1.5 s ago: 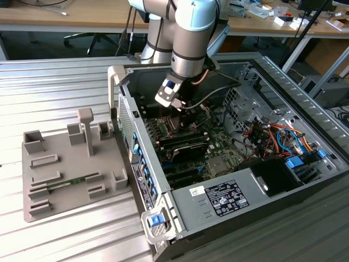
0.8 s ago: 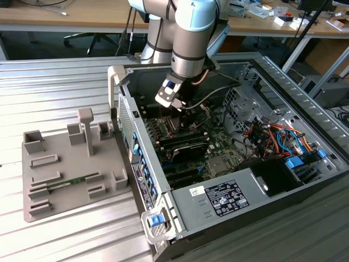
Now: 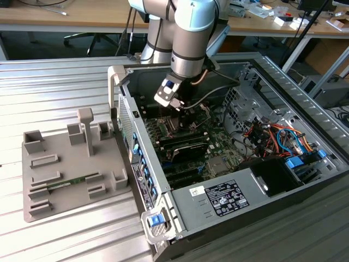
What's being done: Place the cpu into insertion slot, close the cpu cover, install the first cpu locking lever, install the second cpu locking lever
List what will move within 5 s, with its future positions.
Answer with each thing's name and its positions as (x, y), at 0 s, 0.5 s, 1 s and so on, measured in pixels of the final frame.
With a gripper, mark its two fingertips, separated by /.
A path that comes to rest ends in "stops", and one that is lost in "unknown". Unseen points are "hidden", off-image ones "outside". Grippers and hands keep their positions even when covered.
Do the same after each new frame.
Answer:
gripper: (181, 129)/(175, 119) (181, 129)/(175, 119) (181, 130)/(175, 119) (181, 130)/(175, 119) (182, 130)/(175, 118) (182, 129)/(175, 117) (182, 129)/(175, 117) (183, 130)/(176, 118) (184, 129)/(176, 117) (184, 126)/(177, 114) (182, 122)/(178, 116)

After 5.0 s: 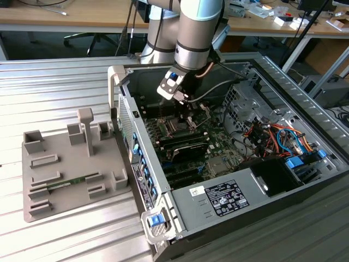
gripper: (182, 122)/(178, 116) (178, 115)/(178, 115) (177, 115)/(177, 115) (178, 114)/(178, 114) (179, 111)/(179, 111) (179, 111)/(179, 111) (182, 116)/(182, 116) stops

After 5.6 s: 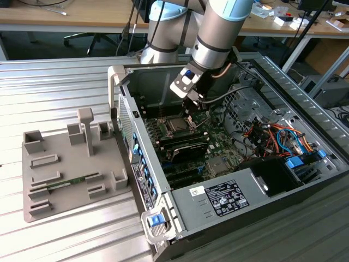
gripper: (185, 115)/(185, 115) (186, 114)/(186, 114) (186, 113)/(186, 113) (186, 113)/(186, 112) (186, 112)/(186, 112) (186, 111)/(186, 111) (186, 111)/(186, 111) (187, 110)/(186, 110) (187, 110)/(187, 110) stops

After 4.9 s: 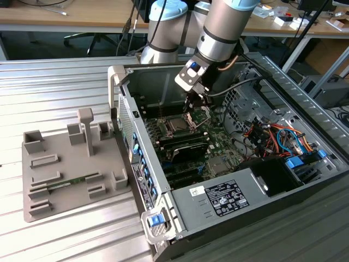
gripper: (189, 110)/(189, 110) (190, 110)/(190, 110) (191, 110)/(191, 110) (191, 110)/(191, 109) (191, 109)/(191, 109) (191, 109)/(191, 109) (191, 109)/(191, 109) (191, 109)/(191, 108) (192, 108)/(192, 108) (194, 107)/(194, 107) (196, 107)/(196, 107)

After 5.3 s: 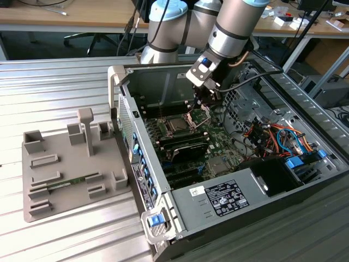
gripper: (196, 107)/(196, 107) (197, 107)/(197, 107) (197, 107)/(197, 107) (198, 107)/(198, 106) (199, 106)/(199, 106) (200, 106)/(200, 106) (201, 106)/(201, 106) (202, 106)/(202, 106) (204, 106)/(204, 106) stops

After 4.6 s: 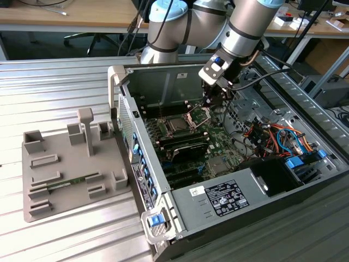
gripper: (205, 105)/(205, 105) (206, 105)/(206, 105) (211, 105)/(211, 104) (212, 104)/(212, 104) (212, 104)/(212, 104) (213, 104)/(213, 104) stops

